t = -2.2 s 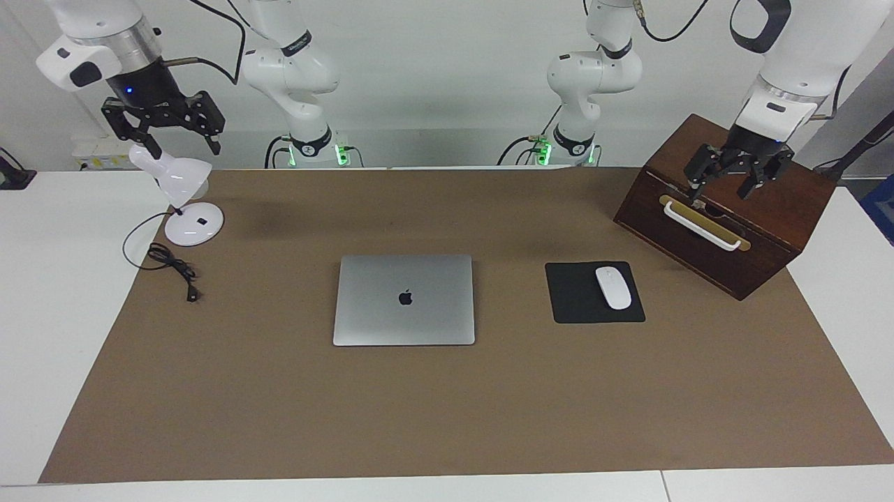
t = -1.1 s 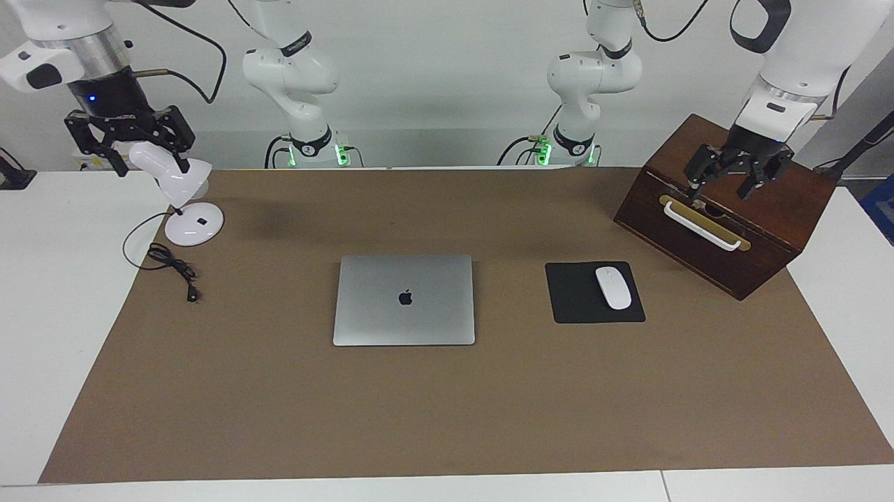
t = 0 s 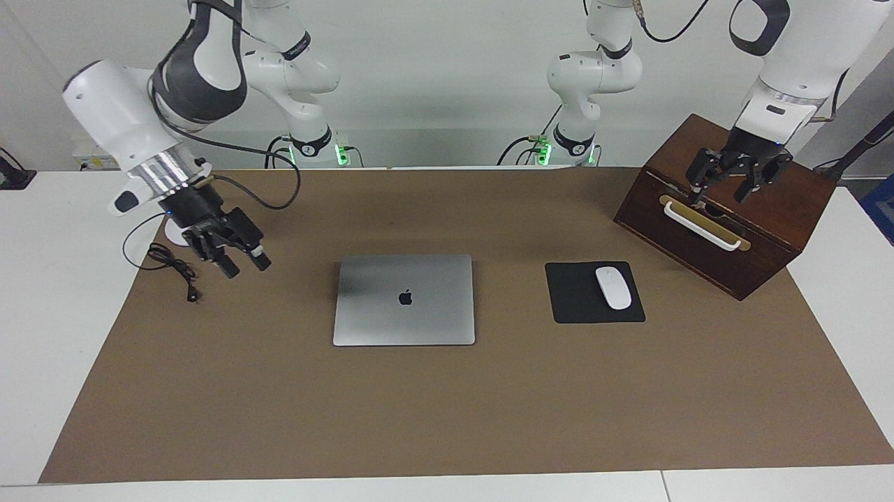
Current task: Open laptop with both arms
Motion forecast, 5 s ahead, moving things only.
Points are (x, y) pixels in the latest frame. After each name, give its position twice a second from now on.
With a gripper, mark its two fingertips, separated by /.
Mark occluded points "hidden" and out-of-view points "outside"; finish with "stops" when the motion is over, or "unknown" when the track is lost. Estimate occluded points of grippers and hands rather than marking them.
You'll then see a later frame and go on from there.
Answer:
robot's left gripper: (698, 199)/(739, 198) (717, 206)/(719, 206) (716, 206)/(717, 206) (696, 216)/(696, 216) (629, 230)/(630, 230) (579, 232)/(580, 232) (544, 235)/(544, 235) (510, 245)/(511, 245) (485, 243)/(485, 243) (478, 252)/(478, 252) (472, 265)/(472, 265)
robot's right gripper: (238, 275)/(267, 268) (336, 242)/(358, 239) (343, 217)/(354, 219) (342, 221)/(350, 229) (343, 234)/(352, 244) (355, 242)/(368, 253) (358, 247)/(371, 258) stops

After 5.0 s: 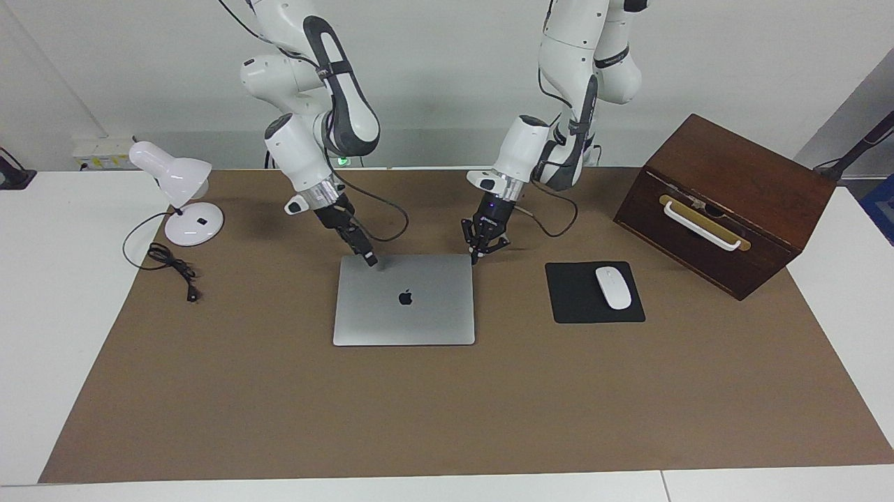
robot's right gripper: (360, 253)/(373, 264) (361, 255)/(374, 266) (362, 258)/(376, 269) (368, 261)/(382, 272) (385, 271)/(400, 278) (380, 296)/(400, 297) (364, 312)/(385, 312) (366, 319)/(387, 319) (398, 286)/(428, 266) (260, 303)/(314, 276) (120, 224)/(180, 207)

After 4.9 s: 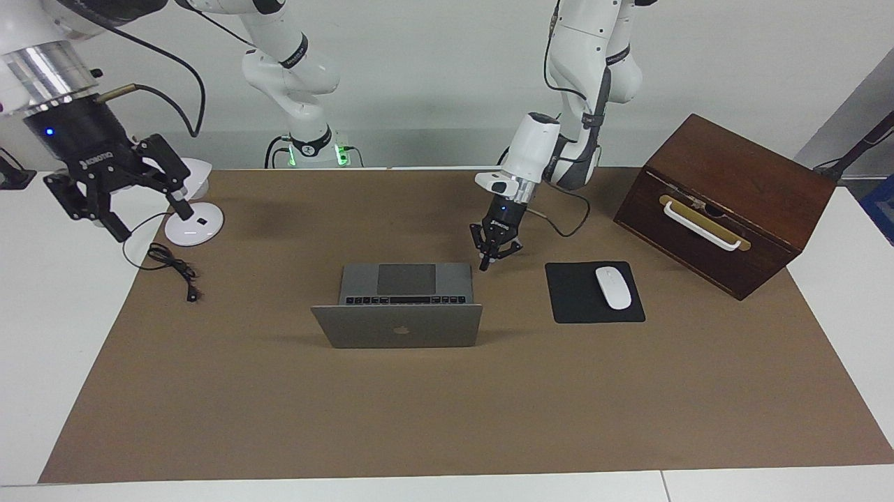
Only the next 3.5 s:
robot's left gripper: (483, 271)/(483, 271) (510, 252)/(511, 252) (557, 215)/(572, 220) (604, 197)/(650, 205) (655, 191)/(701, 194) (698, 178)/(746, 177) (707, 178)/(756, 175) (705, 179)/(754, 177)
robot's right gripper: (131, 240)/(189, 220) (155, 175)/(211, 170) (180, 202)/(231, 200) (185, 188)/(235, 187) (189, 169)/(237, 169) (183, 172)/(233, 172) (171, 166)/(223, 166) (161, 166)/(215, 166)

